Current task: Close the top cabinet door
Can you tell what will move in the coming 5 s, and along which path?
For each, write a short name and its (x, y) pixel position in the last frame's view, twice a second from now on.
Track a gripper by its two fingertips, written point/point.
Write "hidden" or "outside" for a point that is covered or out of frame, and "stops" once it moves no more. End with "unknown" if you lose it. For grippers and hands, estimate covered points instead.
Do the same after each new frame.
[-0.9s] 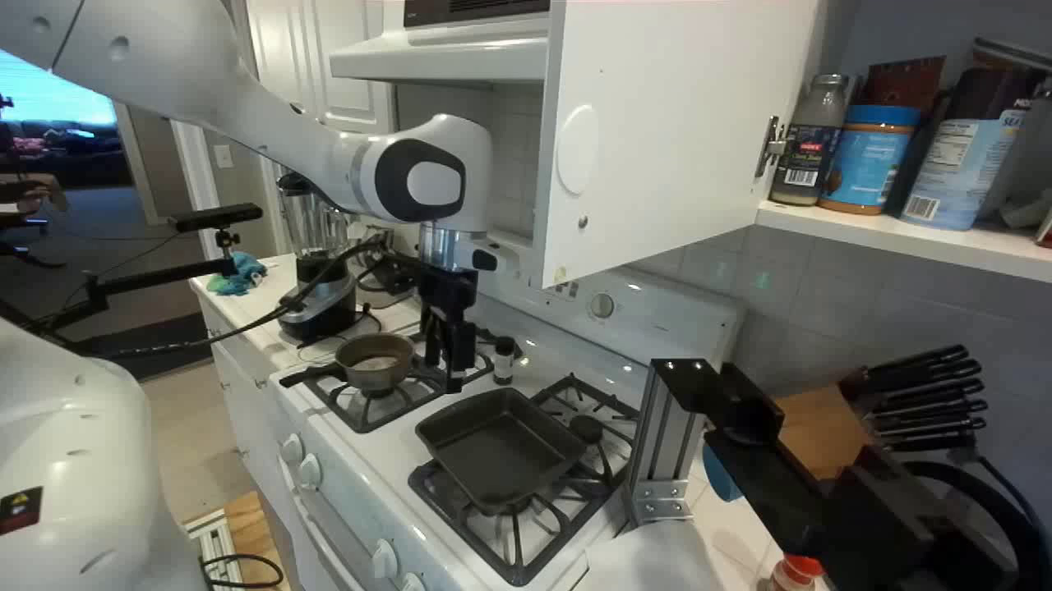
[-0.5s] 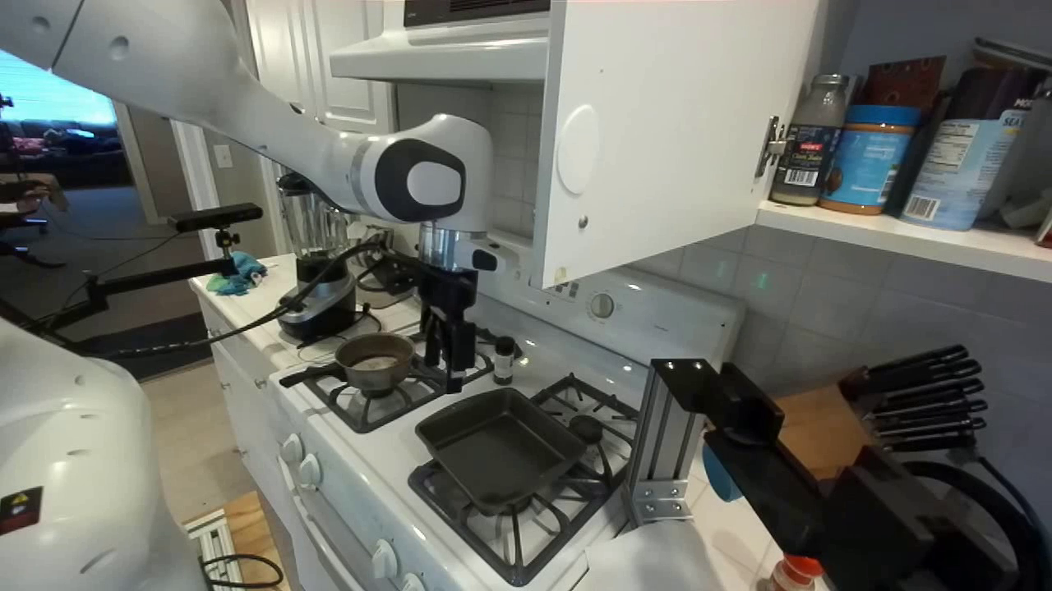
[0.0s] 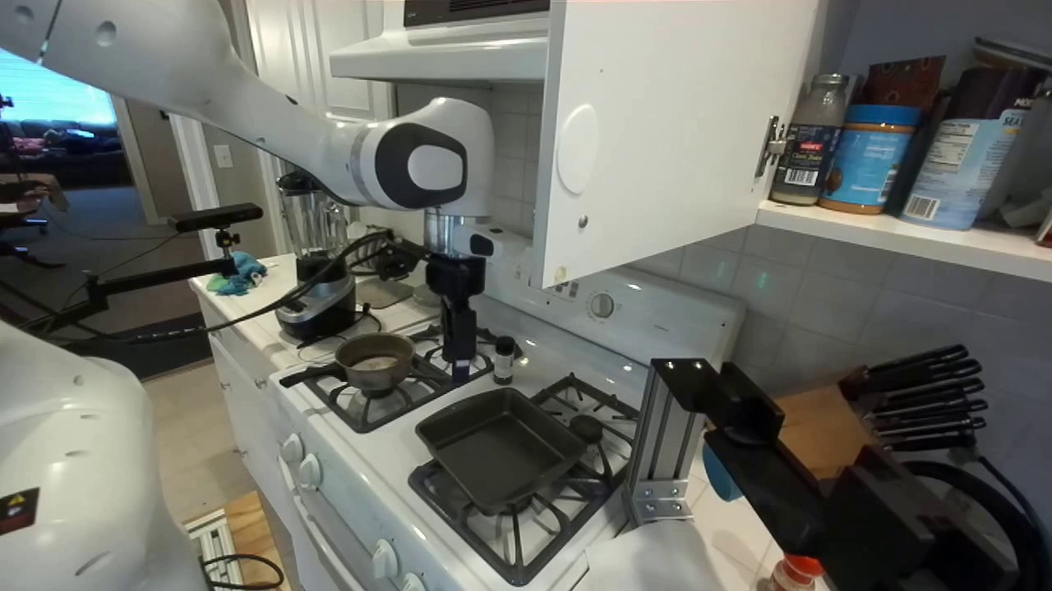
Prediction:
white cabinet door: (671, 115) (671, 115) (671, 115) (671, 115) (671, 115) (673, 115) (685, 118) (696, 121) (728, 128) (795, 140) (861, 153)
gripper: (461, 381)/(452, 357) (475, 340)/(484, 320) (492, 312)/(504, 303) (523, 266)/(523, 266) (543, 217)/(543, 216) (547, 146)/(548, 146) (592, 124)/(593, 124) (632, 159)/(632, 159) (674, 168)/(675, 168) (746, 190)/(746, 190) (829, 193)/(829, 193)

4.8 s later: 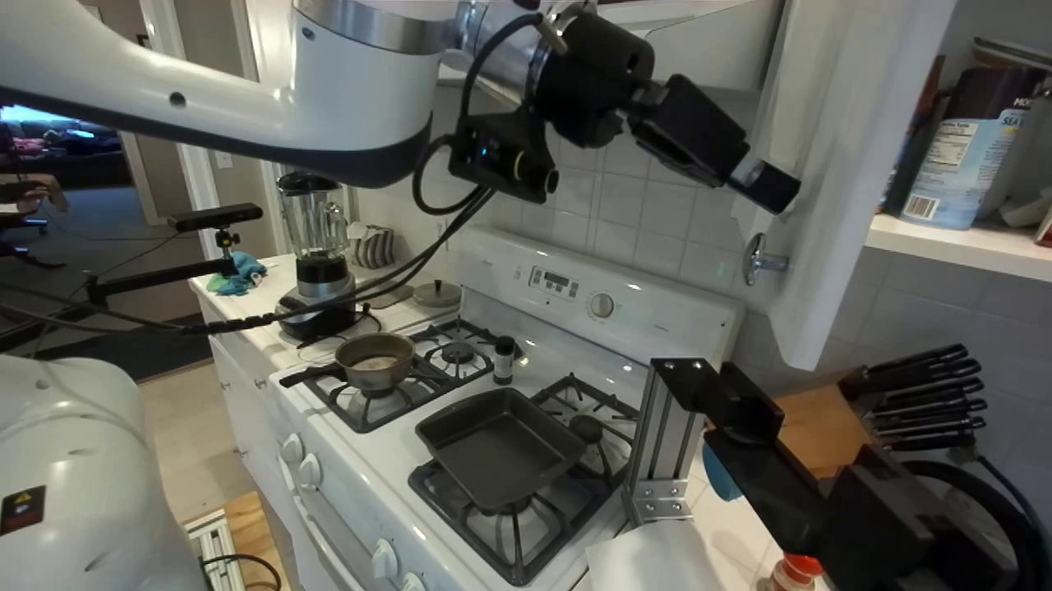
white cabinet door: (835, 148) (899, 161) (913, 160) (913, 151) (911, 143) (911, 136) stops
gripper: (794, 195)/(794, 195) (903, 177)/(902, 178) (1029, 175)/(1028, 176) outside outside outside outside outside (972, 201)/(971, 201) (720, 203)/(710, 203) (576, 258)/(542, 249)

